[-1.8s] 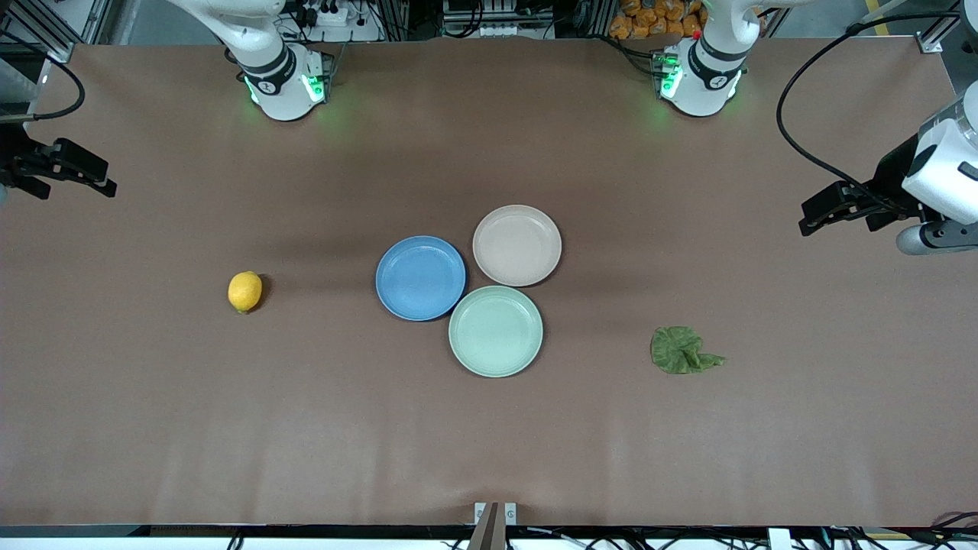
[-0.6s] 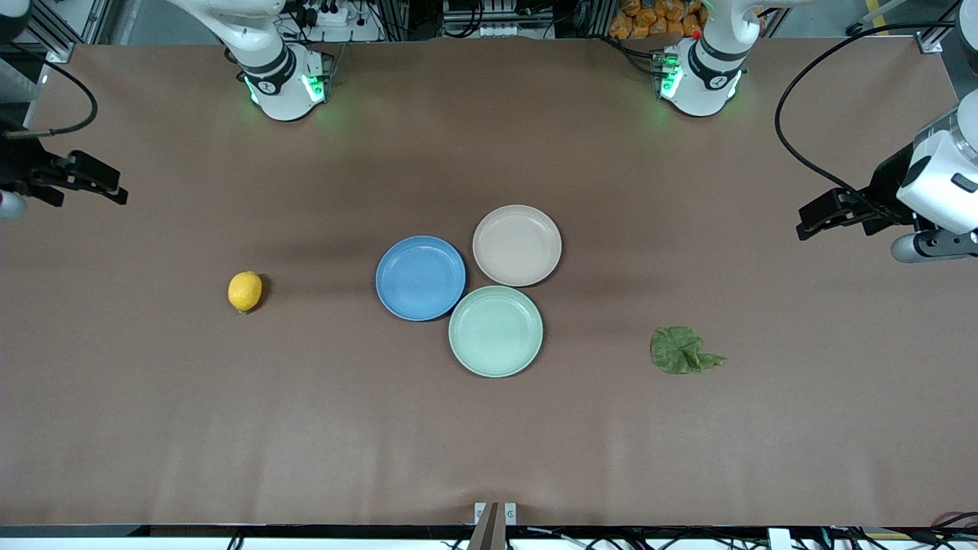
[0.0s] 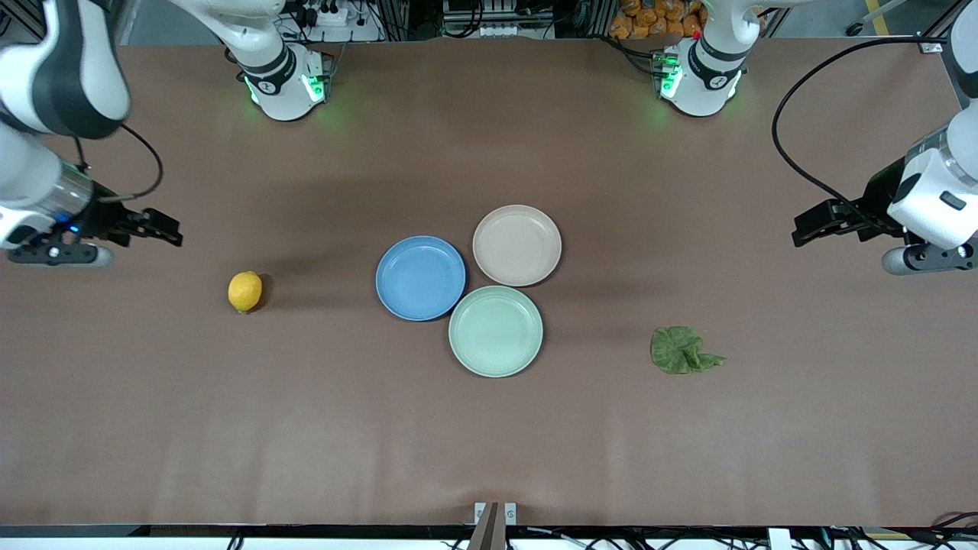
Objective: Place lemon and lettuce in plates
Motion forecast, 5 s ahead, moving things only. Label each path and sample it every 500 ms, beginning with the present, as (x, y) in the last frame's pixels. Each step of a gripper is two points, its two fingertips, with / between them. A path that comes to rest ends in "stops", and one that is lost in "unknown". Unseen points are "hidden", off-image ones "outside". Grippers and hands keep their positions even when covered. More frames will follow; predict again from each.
yellow lemon: (244, 290) (244, 290) (244, 290) (244, 290) (245, 291) (277, 293) (345, 283) (404, 267) (419, 271) (420, 281) (420, 281)
green lettuce leaf: (683, 350) (683, 350) (683, 350) (683, 350) (683, 350) (683, 350) (683, 350) (684, 350) (686, 350) (692, 351) (633, 323)
robot's left gripper: (796, 242)/(855, 236) (779, 274)/(835, 268) (744, 322)/(792, 316) (715, 337)/(759, 332) (690, 352)/(730, 347) (683, 352)/(722, 347) (678, 356)/(718, 353) (687, 358)/(705, 356) (693, 359)/(694, 359) (693, 354)/(694, 354) (642, 329)/(643, 329)
robot's right gripper: (129, 241)/(177, 241) (171, 265)/(213, 265) (200, 285)/(239, 287) (222, 292)/(258, 295) (234, 295)/(257, 297) (258, 297)/(281, 302) (346, 285)/(369, 297) (393, 262)/(416, 274) (407, 266)/(429, 278) (401, 266)/(435, 283) (384, 267)/(419, 289)

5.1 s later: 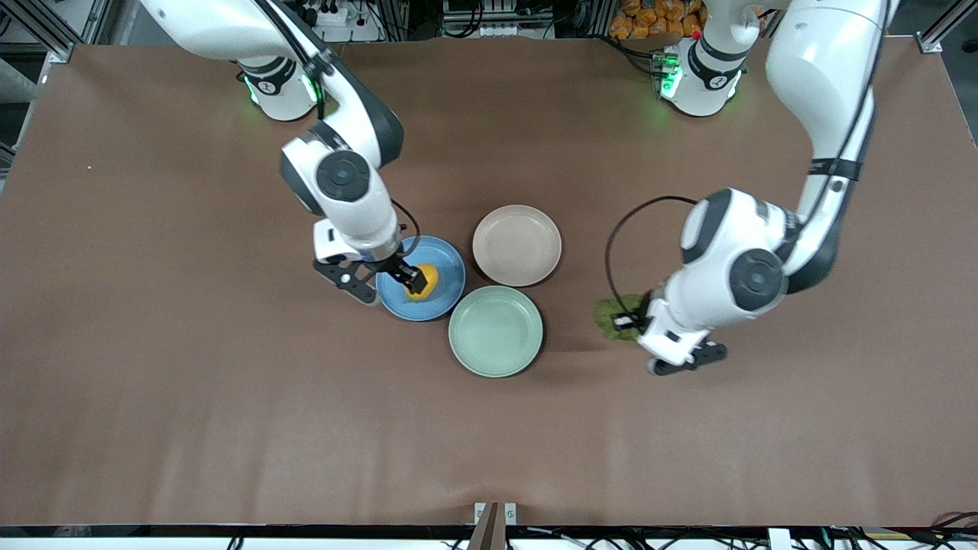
green lettuce leaf: (622, 318) (571, 300) (542, 291) (530, 263) (525, 249) (520, 250) stops
robot's left gripper: (625, 323)/(625, 323) (575, 305)/(576, 305) (546, 295)/(547, 295) (534, 270)/(535, 269) (528, 254)/(529, 253) (510, 252)/(528, 241) (531, 294)/(567, 273) (621, 326)/(663, 310) (716, 291)/(767, 280) (776, 230)/(832, 215) (808, 231)/(864, 216)
robot's right gripper: (376, 266)/(412, 289) (293, 242)/(336, 261) (192, 212)/(240, 226) (134, 204)/(185, 214) (106, 195)/(159, 202) (69, 188)/(125, 190) (50, 184)/(109, 186) (46, 183)/(108, 182) (34, 174)/(100, 175) (30, 174)/(96, 176) (27, 178)/(93, 179)

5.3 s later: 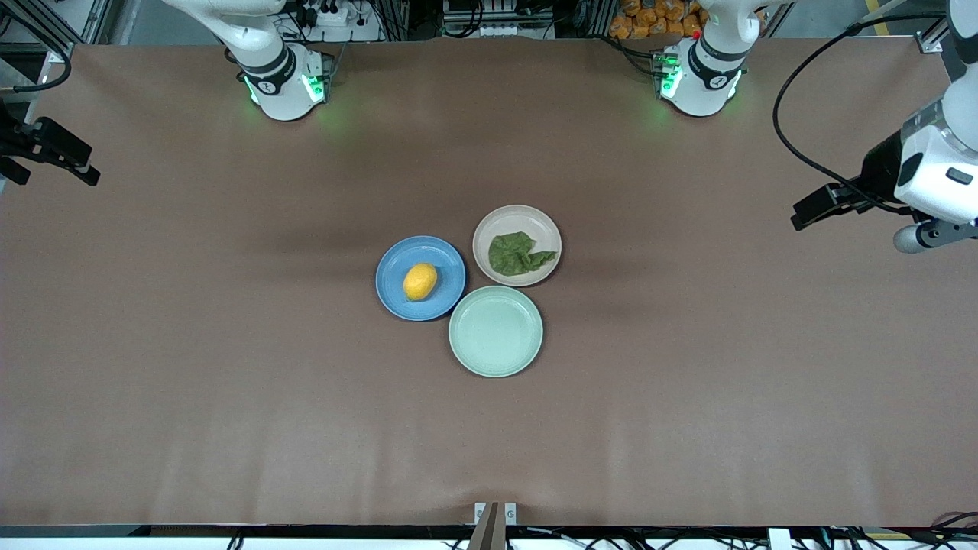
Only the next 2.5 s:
robot's left gripper: (795, 225)/(851, 208) (791, 219)/(846, 201) (827, 220)/(884, 204) (869, 219)/(924, 204) (848, 221)/(905, 208) (841, 221)/(897, 208)

